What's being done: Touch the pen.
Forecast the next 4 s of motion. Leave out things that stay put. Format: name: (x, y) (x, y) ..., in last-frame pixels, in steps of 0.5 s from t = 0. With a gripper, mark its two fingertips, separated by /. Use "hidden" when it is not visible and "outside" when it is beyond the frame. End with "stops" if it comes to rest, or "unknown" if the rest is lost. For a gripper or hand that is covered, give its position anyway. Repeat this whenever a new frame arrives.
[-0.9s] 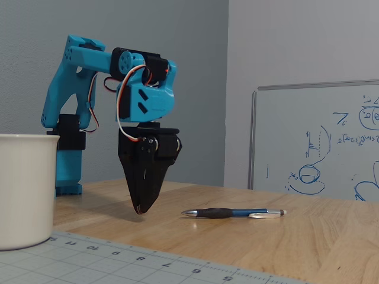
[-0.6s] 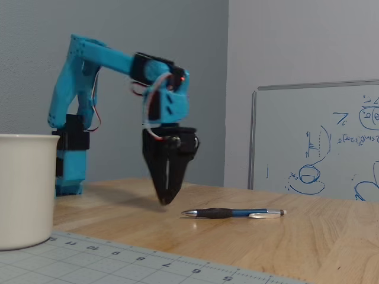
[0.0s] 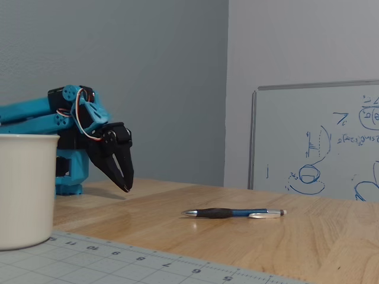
black robot gripper: (126, 192)/(129, 190) (126, 193)/(129, 191) (138, 173)/(141, 170) (169, 155)/(172, 152) (193, 160)/(196, 157) (212, 180)/(216, 177) (230, 195)/(234, 192) (227, 209)/(231, 206) (225, 211)/(229, 209)

